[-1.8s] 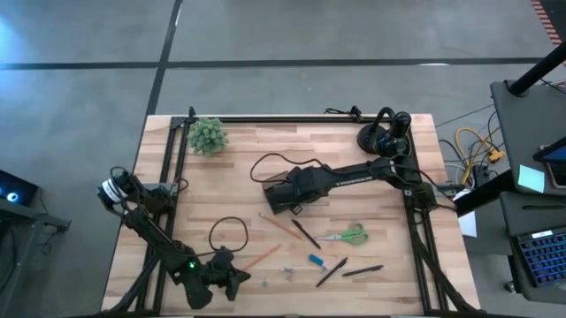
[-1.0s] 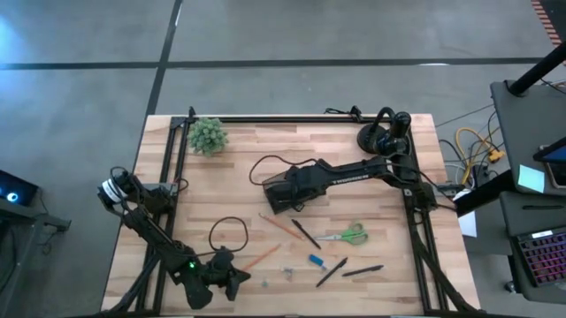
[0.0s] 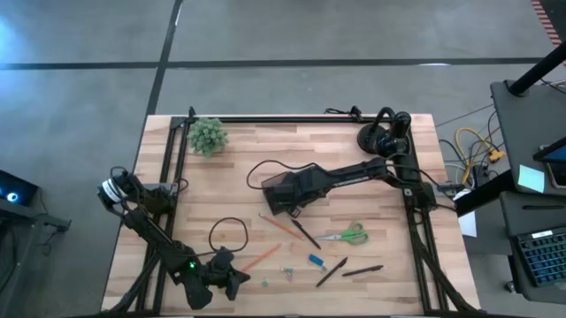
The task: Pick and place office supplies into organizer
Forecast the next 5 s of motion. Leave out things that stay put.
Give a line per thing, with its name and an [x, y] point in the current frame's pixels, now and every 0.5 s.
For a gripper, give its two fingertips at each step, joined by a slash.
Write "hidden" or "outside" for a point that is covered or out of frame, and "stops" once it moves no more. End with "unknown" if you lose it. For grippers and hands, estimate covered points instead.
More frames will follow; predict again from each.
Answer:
robot's left gripper: [250, 278]/[250, 278] [249, 280]/[249, 280] [246, 278]/[246, 278] [248, 284]/[248, 284] [258, 294]/[258, 294] [248, 279]/[248, 279] [246, 276]/[246, 276] [246, 277]/[246, 277] [246, 276]/[246, 276] [248, 280]/[248, 280] [232, 275]/[235, 279]
robot's right gripper: [301, 194]/[305, 189] [299, 188]/[303, 183] [300, 215]/[303, 210] [296, 254]/[299, 250] [303, 271]/[306, 268] [285, 245]/[288, 243] [275, 248]/[276, 248] [276, 247]/[276, 247] stops

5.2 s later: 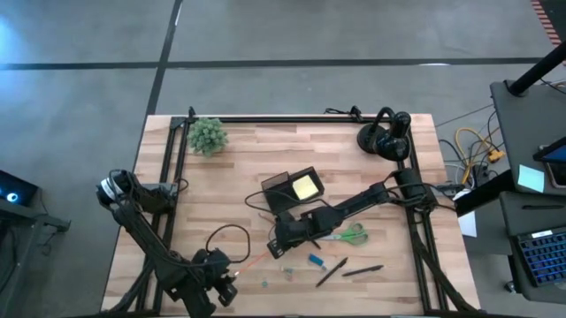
orange pencil: [257, 260] [257, 260] [257, 260] [257, 260] [257, 260] [255, 260] [251, 240] [247, 220] [254, 189] [263, 185] [272, 188]
robot's left gripper: [229, 272]/[234, 279] [232, 275]/[237, 283] [233, 272]/[239, 280] [234, 270]/[238, 276] [234, 271]/[237, 275] [236, 272]/[236, 273] [228, 265]/[228, 266] [229, 228]/[229, 228] [234, 197]/[234, 198] [237, 195]/[237, 195] [239, 187]/[242, 191]
robot's right gripper: [277, 245]/[277, 245] [276, 245]/[276, 245] [276, 245]/[276, 245] [276, 245]/[276, 245] [276, 245]/[276, 245] [276, 245]/[276, 245] [286, 227]/[287, 226] [315, 219]/[317, 217] [328, 221]/[330, 219] stops

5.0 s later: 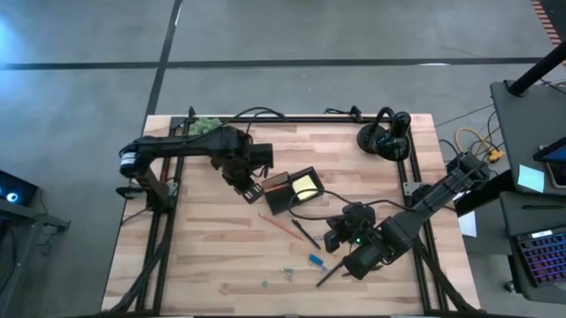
robot's left gripper: [239, 187]/[242, 191] [241, 197]/[246, 205] [233, 247]/[239, 253] [229, 235]/[235, 239] [225, 228]/[232, 232] stops
robot's right gripper: [328, 220]/[330, 219] [327, 238]/[330, 236] [308, 257]/[310, 251] [302, 237]/[302, 237] stops

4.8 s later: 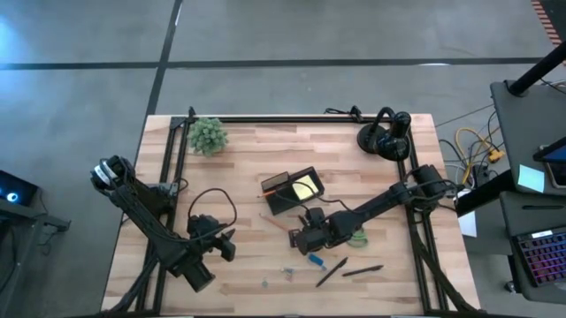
orange pencil: [281, 227] [281, 231] [281, 236] [281, 238] [281, 238] [281, 238] [282, 244] [284, 253] [285, 253] [289, 251] [293, 245]

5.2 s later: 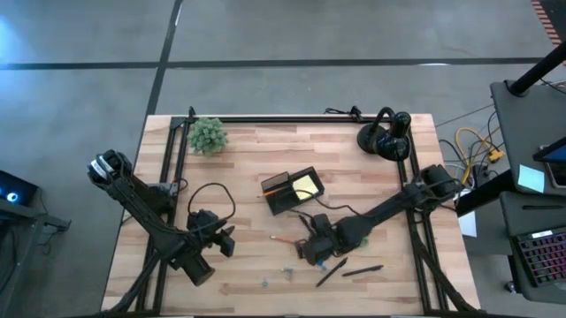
robot's left gripper: [227, 222]/[234, 227] [228, 222]/[234, 226] [228, 222]/[234, 226] [228, 222]/[234, 226] [229, 224]/[236, 229] [256, 228]/[258, 236] [266, 229]/[266, 242] [269, 233]/[269, 243] [273, 233]/[272, 242] stops

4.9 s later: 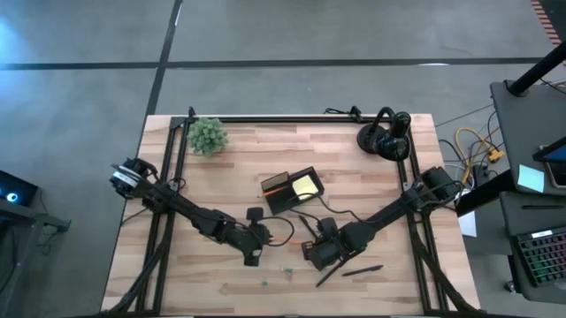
orange pencil: [294, 241] [292, 235] [289, 234] [289, 234] [289, 234] [288, 233] [287, 228] stops
robot's left gripper: [272, 237]/[272, 239] [269, 234]/[269, 234] [265, 226]/[265, 227] [264, 224]/[265, 228] [264, 225]/[265, 228] [263, 225]/[264, 228] [261, 224]/[262, 228] [264, 220]/[264, 224] [268, 214]/[267, 223] [270, 217]/[269, 226] [270, 221]/[270, 223]
robot's right gripper: [318, 247]/[318, 247] [316, 243]/[316, 243] [317, 242]/[317, 242] [315, 238]/[315, 238] stops

